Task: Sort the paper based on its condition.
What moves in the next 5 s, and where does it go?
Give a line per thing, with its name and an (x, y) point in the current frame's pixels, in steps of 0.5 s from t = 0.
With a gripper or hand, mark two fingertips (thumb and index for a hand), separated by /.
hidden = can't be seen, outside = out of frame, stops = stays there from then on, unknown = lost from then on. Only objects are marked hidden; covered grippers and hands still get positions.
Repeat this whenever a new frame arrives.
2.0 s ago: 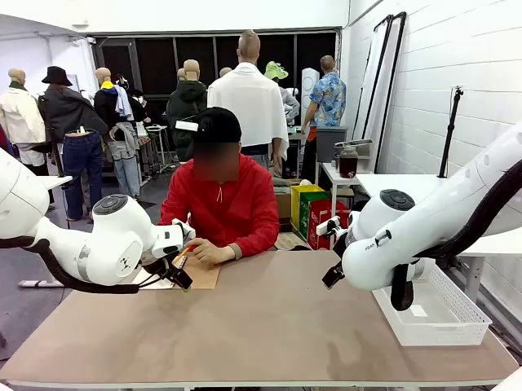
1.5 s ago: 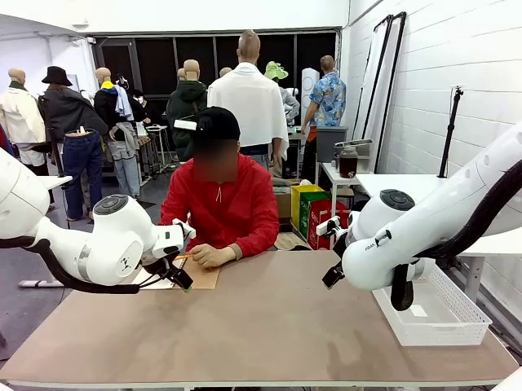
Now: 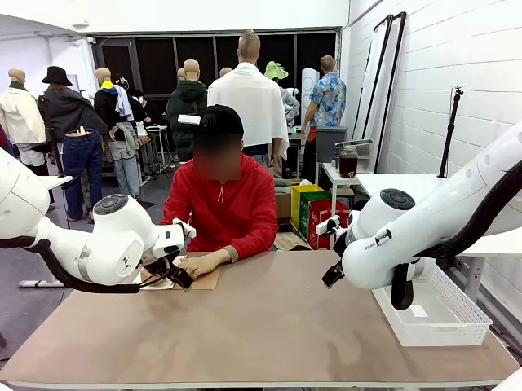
orange pencil: hidden (152, 257) (151, 256) (151, 255) (150, 254) (149, 254) (149, 254) (148, 254) (146, 255) (139, 257) (141, 257)
hand on the left: (165, 271)/(163, 279) (165, 270)/(165, 279) (166, 270)/(166, 279) (166, 269)/(166, 279) (165, 268)/(164, 279) (164, 268)/(163, 278) (163, 269)/(162, 279) (162, 269)/(160, 279) (160, 269)/(158, 279) (154, 270)/(154, 279) (156, 271)/(156, 280)
robot's left gripper: (188, 289)/(165, 277) (186, 269)/(163, 258) (184, 241)/(159, 229) (182, 235)/(158, 223) stops
robot's right gripper: (348, 269)/(327, 283) (344, 248)/(322, 261) (347, 227)/(326, 241) (347, 220)/(326, 233) stops

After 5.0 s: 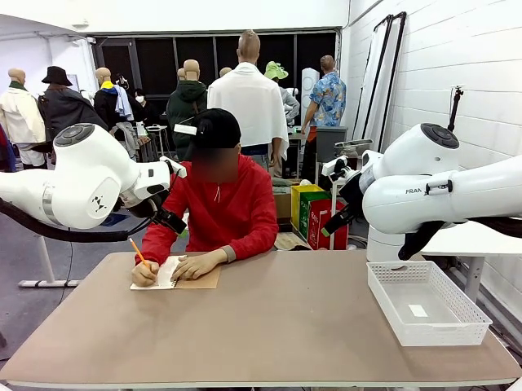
orange pencil: (141, 257) (141, 256) (140, 255) (139, 255) (138, 256) (136, 256) (134, 257) (131, 258) (128, 258) (127, 258) (145, 256)
hand on the left: (156, 271)/(156, 280) (155, 270)/(154, 279) (153, 270)/(152, 279) (151, 271)/(150, 279) (149, 271)/(147, 279) (147, 271)/(145, 279) (144, 271)/(143, 279) (141, 271)/(140, 279) (138, 271)/(137, 280) (136, 271)/(134, 280) (150, 264)/(147, 271)

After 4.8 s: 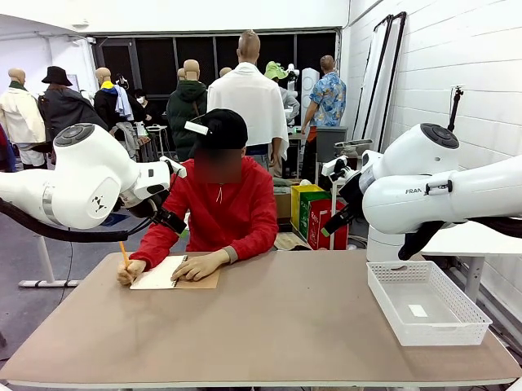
white sheet of paper: (158, 273) (158, 273) (158, 273) (158, 273) (158, 271) (159, 270) (160, 269) (163, 266) (172, 256) (184, 244) (193, 235)
orange pencil: (126, 258) (173, 253) (212, 263) (241, 274) stops
hand on the left: (135, 271)/(132, 280) (172, 252)/(168, 258) (159, 265)/(159, 270) (139, 278)/(144, 285) (142, 265)/(151, 278) (151, 264)/(157, 275) (160, 266)/(161, 277) (169, 267)/(169, 279) (185, 252)/(187, 261) (198, 231)/(201, 241) (200, 218)/(206, 225)
hand on the right: (183, 262)/(172, 279) (187, 251)/(185, 260) (213, 261)/(216, 265) (237, 273)/(245, 273) (228, 273)/(239, 274) (202, 269)/(205, 278) (187, 267)/(185, 281) (190, 268)/(186, 281) (193, 268)/(188, 282) (195, 269)/(189, 283) (193, 264)/(189, 275)

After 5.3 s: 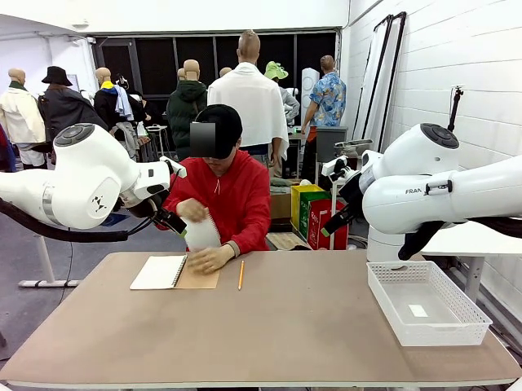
white sheet of paper: (201, 232) (193, 235) (216, 231) (214, 229) (212, 227) (231, 224) (260, 233) (279, 242) stops
hand on the left: (200, 214)/(206, 217) (188, 213)/(187, 220) (166, 246)/(155, 252) (180, 244)/(178, 248) (199, 236)/(206, 239) (204, 240)/(202, 248) (201, 239)/(196, 250) (202, 239)/(197, 250) (200, 237)/(197, 248) (199, 237)/(196, 247) (196, 239)/(193, 247)
hand on the right: (193, 256)/(190, 264) (206, 246)/(212, 250) (222, 241)/(227, 246) (225, 236)/(226, 242) (228, 232)/(225, 239) (245, 230)/(241, 235) (267, 236)/(261, 242) (277, 242)/(272, 250) (279, 243)/(273, 253) stops
robot's right gripper: (346, 218)/(325, 232) (346, 218)/(325, 232) (346, 218)/(325, 232) (346, 218)/(325, 232) (346, 218)/(325, 232) (346, 218)/(325, 232) (346, 218)/(325, 232) (346, 218)/(325, 232) (350, 224)/(327, 235) (350, 239)/(322, 234) (346, 245)/(318, 237)

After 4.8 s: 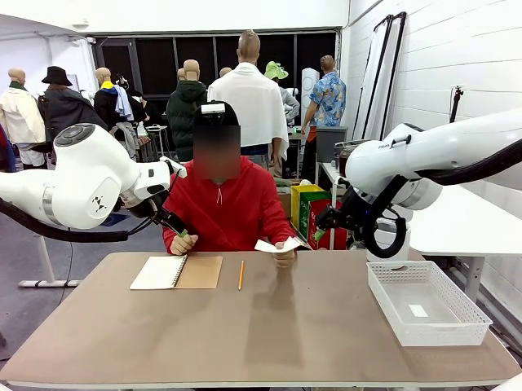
white sheet of paper: (281, 245) (281, 246) (281, 247) (281, 247) (281, 248) (280, 249) (280, 249) (279, 251) (289, 244) (322, 250) (342, 252)
orange pencil: (241, 275) (241, 275) (241, 275) (241, 275) (241, 275) (241, 275) (241, 275) (241, 275) (241, 275) (241, 275) (230, 267)
hand on the left: (197, 237)/(193, 246) (194, 242)/(192, 250) (192, 248)/(191, 253) (190, 247)/(189, 254) (190, 246)/(188, 253) (191, 244)/(188, 252) (189, 240)/(186, 250) (189, 241)/(185, 250) (189, 245)/(185, 252) (183, 243)/(179, 252) (164, 246)/(157, 254)
hand on the right: (278, 244)/(273, 254) (279, 245)/(274, 255) (279, 245)/(274, 256) (279, 246)/(275, 256) (279, 246)/(275, 257) (278, 247)/(275, 258) (279, 247)/(275, 258) (278, 247)/(276, 260) (278, 241)/(274, 257) (256, 254)/(263, 264) (236, 253)/(241, 261)
robot's right gripper: (346, 247)/(318, 238) (346, 245)/(318, 236) (334, 256)/(310, 237) (318, 262)/(299, 238) (308, 261)/(292, 236) (302, 258)/(292, 241) (296, 257)/(292, 250) (293, 253)/(293, 253) (299, 237)/(299, 237) (328, 239)/(328, 239) (367, 243)/(367, 243)

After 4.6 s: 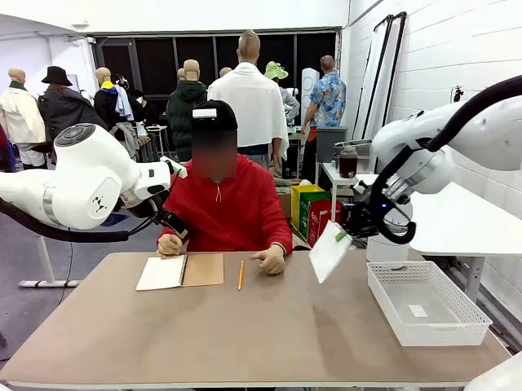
white sheet of paper: (329, 252) (345, 253) (361, 253) (383, 262) (400, 268) (402, 283) (404, 298) (409, 309) (418, 311) (422, 311) (423, 312)
orange pencil: (241, 275) (227, 264) (213, 253) (179, 245) (161, 246) (159, 257) (159, 257) (156, 250) (153, 258) stops
hand on the left: (181, 243)/(178, 252) (160, 247)/(151, 254) (139, 252)/(125, 257) (171, 239)/(168, 247) (164, 249)/(160, 255) (164, 264)/(158, 270) (162, 263)/(156, 271) (162, 258)/(163, 268) (166, 270)/(165, 277) stops
hand on the right: (250, 257)/(260, 266) (232, 251)/(237, 259) (214, 245)/(213, 253) (189, 244)/(188, 251) (183, 251)/(179, 260) (186, 250)/(183, 259) (186, 252)/(184, 261) (185, 258)/(184, 271) (191, 252)/(188, 267) (216, 254)/(215, 263) (210, 247)/(209, 264)
robot's right gripper: (338, 240)/(337, 240) (370, 243)/(370, 243) (368, 242)/(367, 242) (389, 252)/(389, 252) (407, 255)/(407, 255) (406, 271)/(406, 271) (406, 289)/(405, 289) (411, 299)/(410, 299) (434, 305)/(416, 304) (444, 300)/(410, 300) (443, 302)/(409, 303)

